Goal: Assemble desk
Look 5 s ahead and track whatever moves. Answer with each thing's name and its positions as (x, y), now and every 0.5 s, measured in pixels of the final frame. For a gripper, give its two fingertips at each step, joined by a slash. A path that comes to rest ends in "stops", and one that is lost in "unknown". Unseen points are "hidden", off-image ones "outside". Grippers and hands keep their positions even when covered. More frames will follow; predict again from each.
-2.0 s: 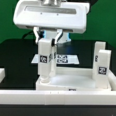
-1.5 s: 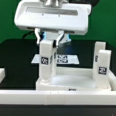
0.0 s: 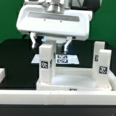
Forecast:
white desk leg: (46, 65) (46, 65) (46, 65) (47, 65) (48, 65) (49, 66) (51, 67) (51, 67) (51, 67) (52, 67) (52, 67)
white desk top with attached legs: (74, 78) (74, 78) (74, 78) (75, 78) (76, 78) stops
gripper: (37, 50)/(61, 52) (32, 45)/(55, 47) (34, 45)/(58, 46) (31, 53)/(55, 54) (38, 53)/(48, 54) (43, 54)/(48, 56) (49, 54)/(49, 57) (44, 56)/(59, 60) (41, 57)/(62, 59) (43, 57)/(60, 59) (46, 57)/(52, 60)

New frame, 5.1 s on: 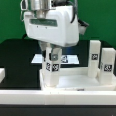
white desk leg: (53, 67) (52, 68) (51, 68) (50, 68) (52, 68) (51, 68) (51, 69) (51, 69) (51, 69) (51, 69) (49, 69)
gripper: (47, 57)/(52, 60) (49, 58)/(46, 61) (52, 57)/(57, 62) (49, 59)/(64, 62) (45, 60)/(63, 61) (49, 59)/(54, 62) (54, 60)/(53, 63) (45, 60)/(55, 64) (39, 60)/(59, 62) (40, 60)/(61, 60) (45, 59)/(53, 61)

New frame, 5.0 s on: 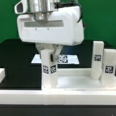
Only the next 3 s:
gripper: (45, 59)/(53, 61) (52, 58)/(51, 60) (53, 58)/(51, 62) (48, 60)/(58, 63) (39, 62)/(62, 63) (44, 63)/(53, 64) (48, 60)/(51, 64)

